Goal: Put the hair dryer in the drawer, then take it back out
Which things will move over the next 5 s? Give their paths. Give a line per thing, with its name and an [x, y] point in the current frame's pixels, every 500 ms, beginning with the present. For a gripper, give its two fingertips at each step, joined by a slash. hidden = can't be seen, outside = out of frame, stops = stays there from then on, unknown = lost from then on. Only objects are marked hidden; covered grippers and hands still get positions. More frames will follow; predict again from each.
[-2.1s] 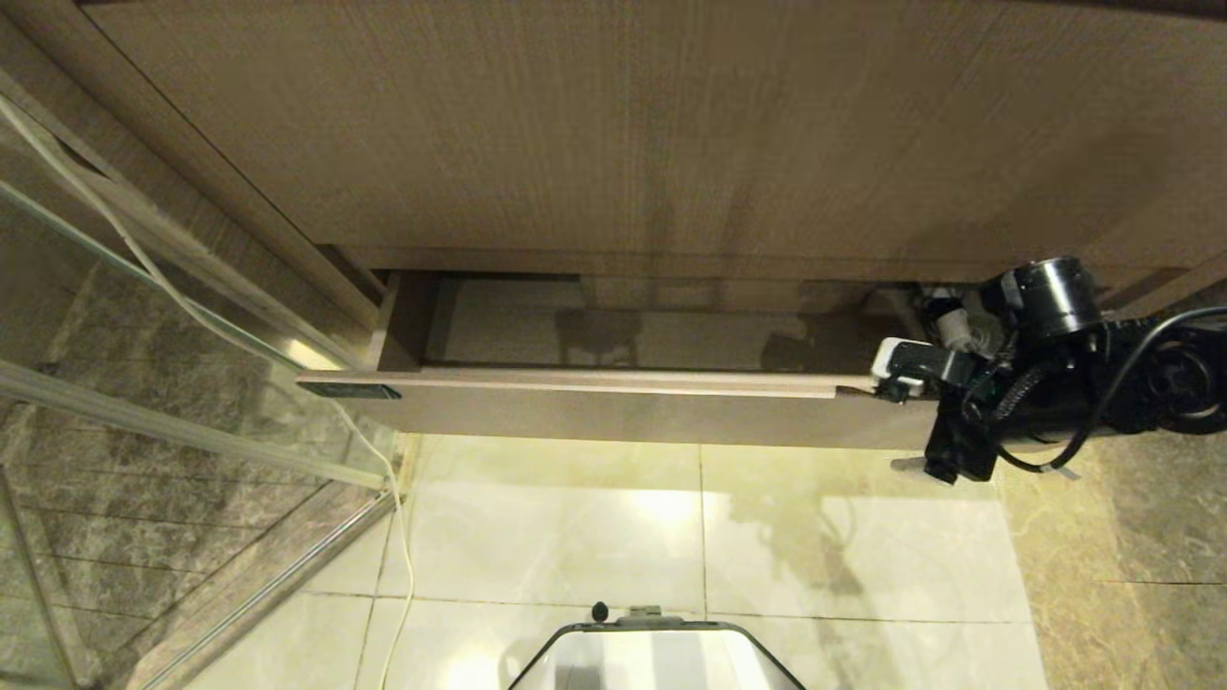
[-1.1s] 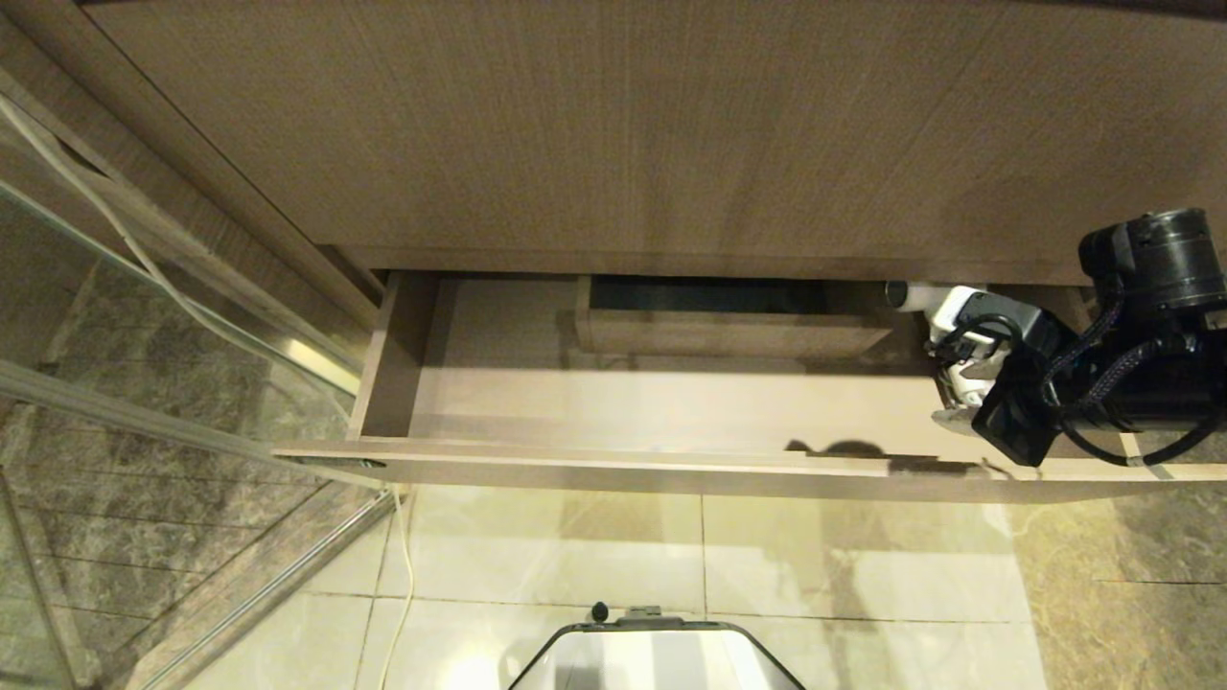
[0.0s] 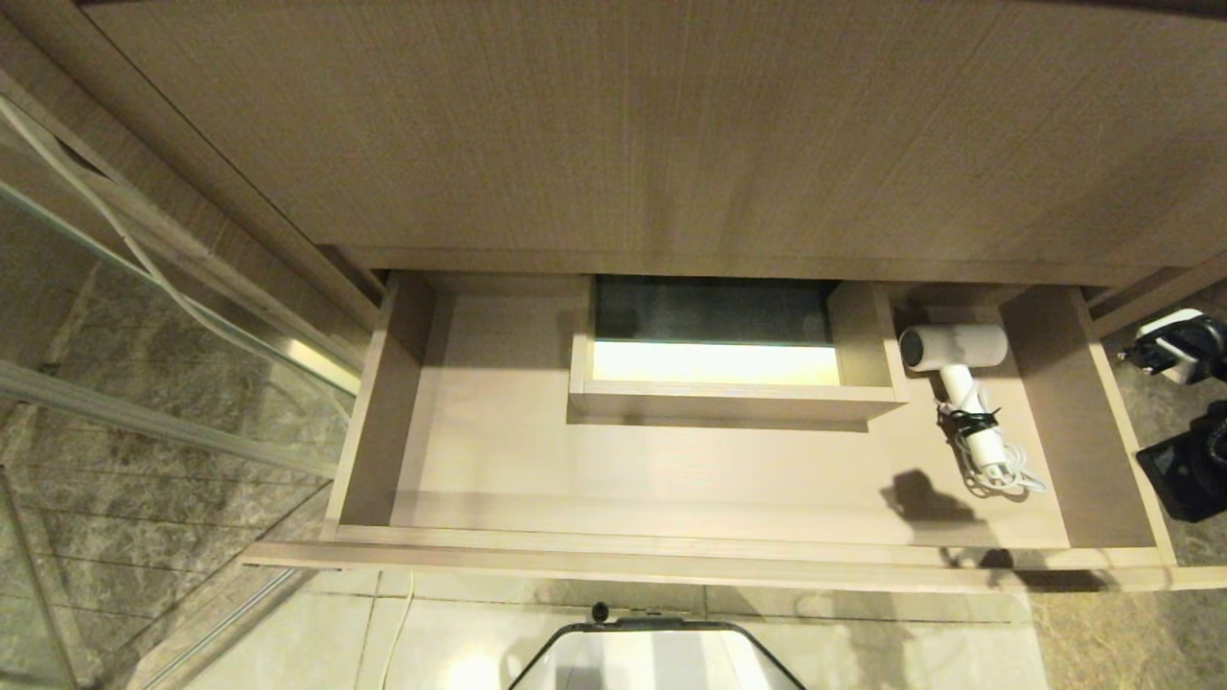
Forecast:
white hair dryer: [970, 389] [974, 407] [977, 411] [979, 413] [962, 396] [949, 389] stops
robot's right gripper: [1123, 453]/[1133, 448] [1094, 477]/[1163, 446] [1057, 435]/[1154, 420] [997, 465]/[1082, 473] [969, 459]/[1046, 467] [975, 420]/[1056, 422] [977, 417]/[1060, 417] [990, 381]/[1077, 385] [978, 377]/[1062, 384] [968, 388]/[1048, 399] [958, 391]/[1035, 403]

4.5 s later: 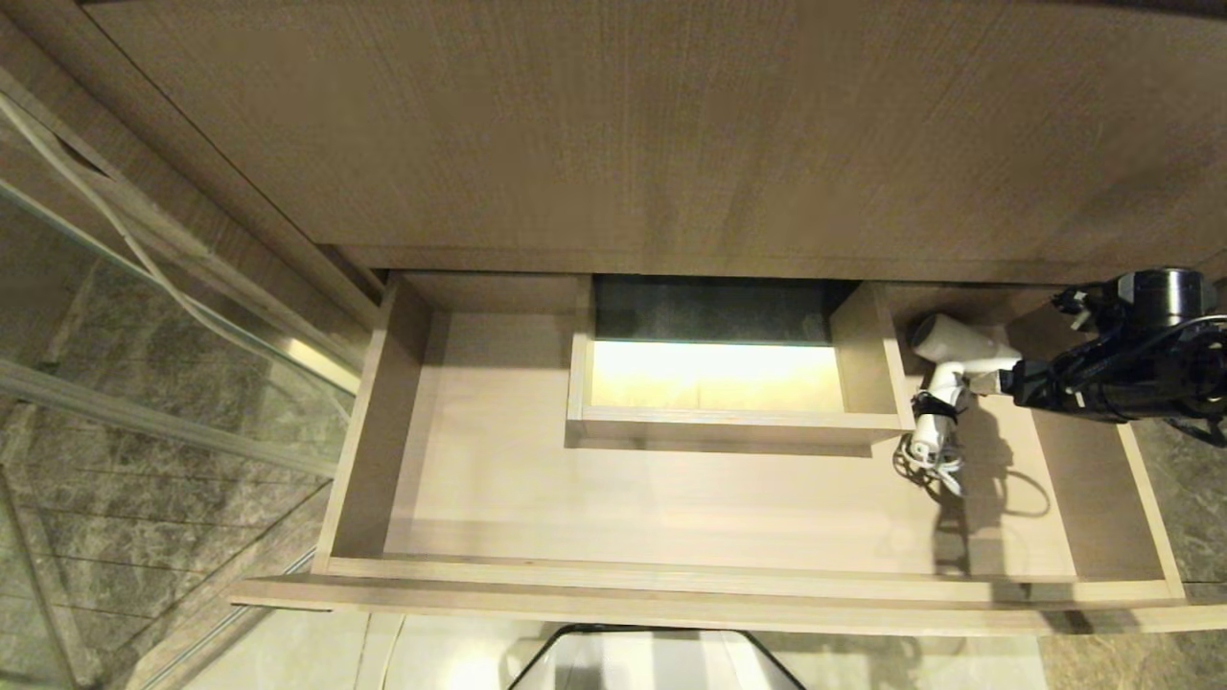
white hair dryer: [949, 389] [949, 389] [949, 389] [949, 389] [949, 389] [953, 389] [972, 387] [1004, 379] [1030, 368] [1056, 383] [1155, 388]
robot's right gripper: [968, 388]/[1049, 399] [958, 391]/[1036, 403] [934, 385]/[1006, 399] [918, 388]/[987, 401] [906, 393]/[972, 404] [916, 398]/[949, 403] [917, 397]/[950, 402] [966, 380]/[1003, 383] [979, 366]/[1018, 369] [999, 387]/[1041, 387] [1116, 425]/[1172, 414]

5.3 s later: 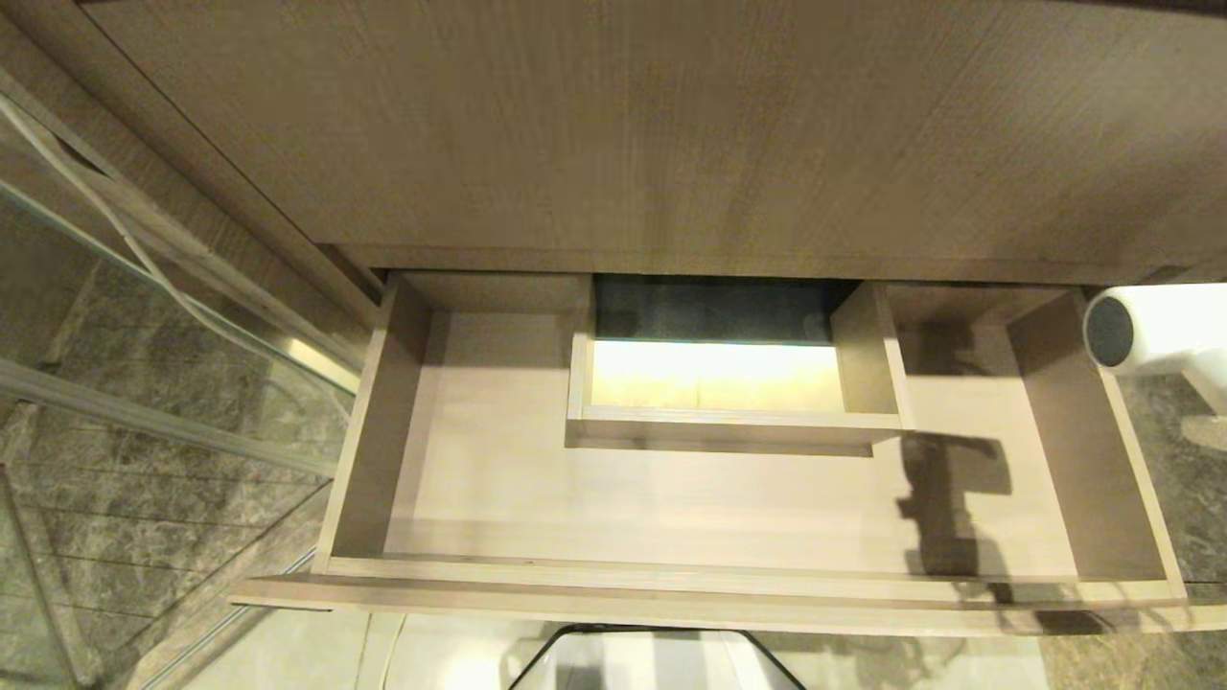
white hair dryer: [1196, 372] [1221, 338] [1212, 291] [1220, 281] [1225, 278] hidden hidden hidden hidden hidden hidden
robot's right gripper: [1178, 424]/outside outside outside outside outside outside outside outside stops

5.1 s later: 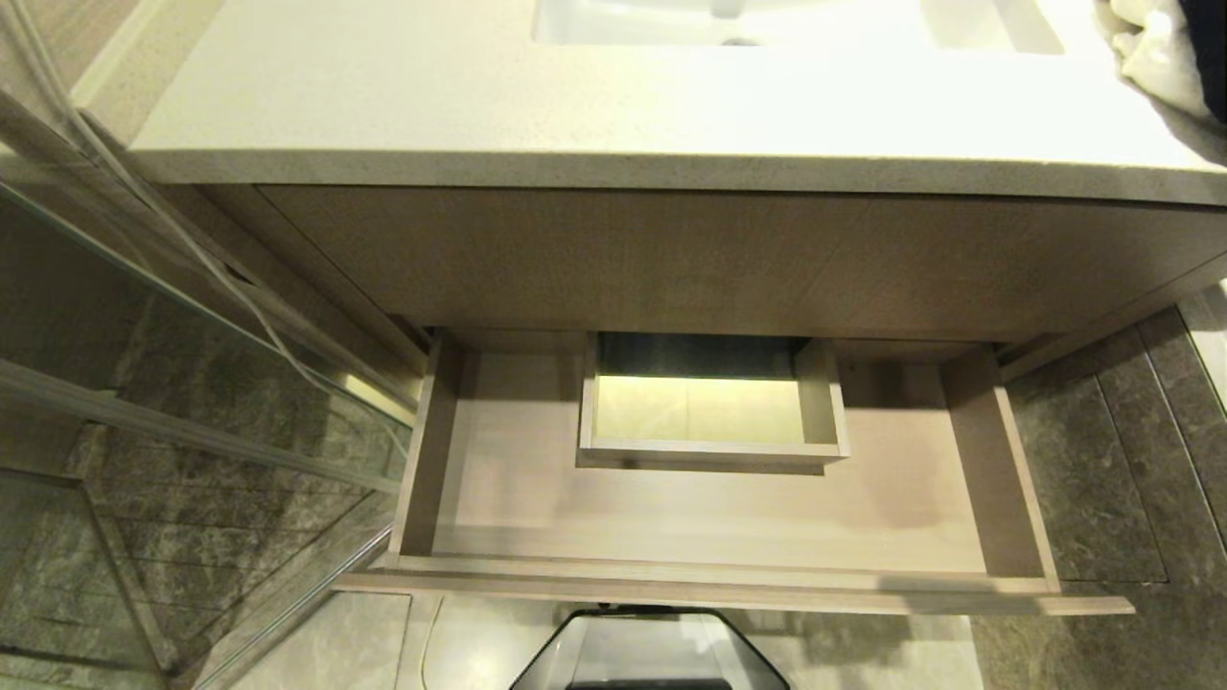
wooden vanity drawer: [721, 475] [715, 481] [707, 483] [654, 479] [657, 480] [660, 481] [701, 490] [791, 514] [848, 533] [865, 544] [878, 576]

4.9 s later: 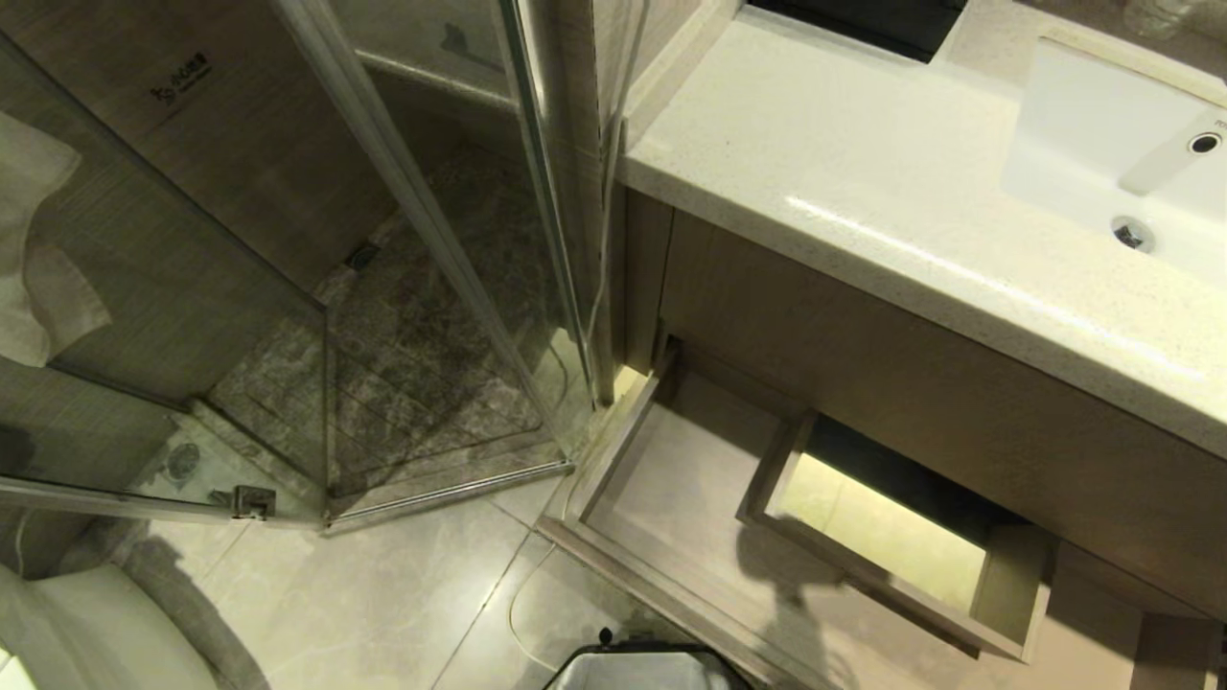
wooden vanity drawer: [874, 565] [888, 603] [893, 613] stops
white hair dryer: hidden hidden hidden hidden [905, 211] [848, 202] [861, 187] [881, 172] [917, 176] [925, 184] [932, 190]
robot's right gripper: outside outside outside outside [896, 259]/[941, 223] [784, 238]/[827, 210] [797, 223]/[841, 196] [832, 207]/[877, 181] [876, 198]/[924, 171] [904, 202]/[984, 156] [973, 182]/[1047, 138]

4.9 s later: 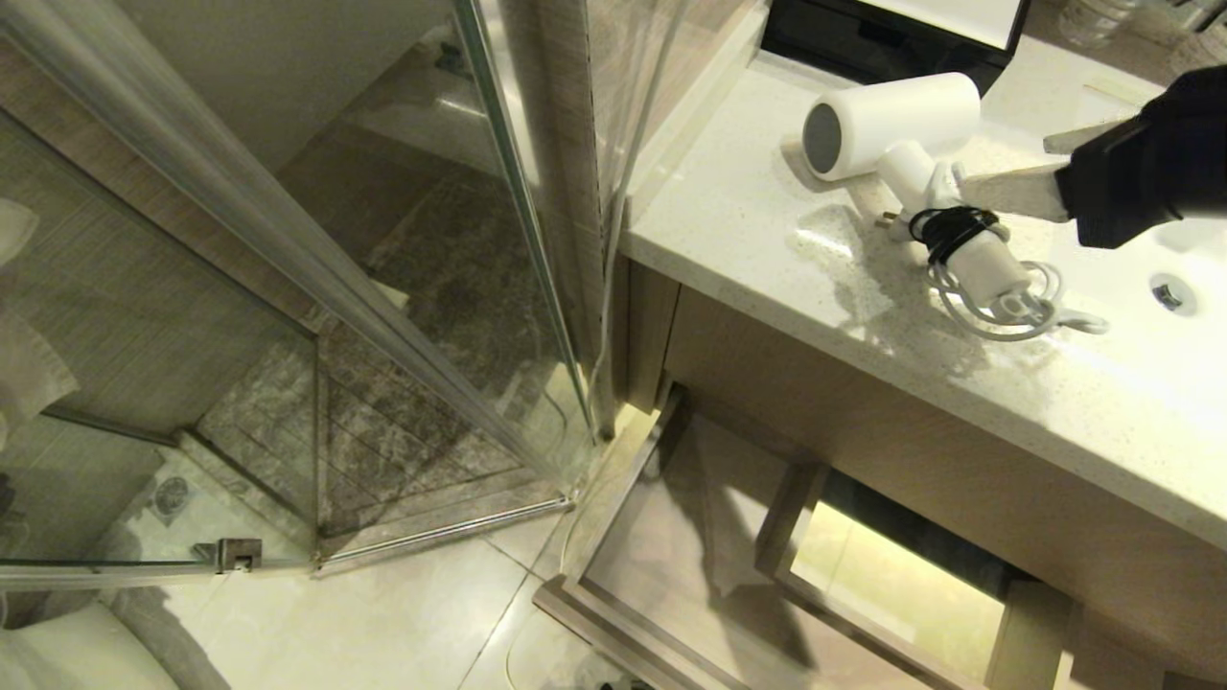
wooden vanity drawer: [893, 613] [893, 613] [893, 613] [881, 581] [869, 549] [860, 514] [856, 484] [861, 471] [873, 470] [888, 475] [905, 495]
white hair dryer: [932, 190] [932, 190] [932, 190] [906, 139] [881, 88] [861, 40] [858, 12] [879, 3] hidden hidden hidden
robot's right gripper: [953, 188]/[1036, 140] [1163, 235]/[1166, 233] outside outside outside outside outside outside outside outside outside

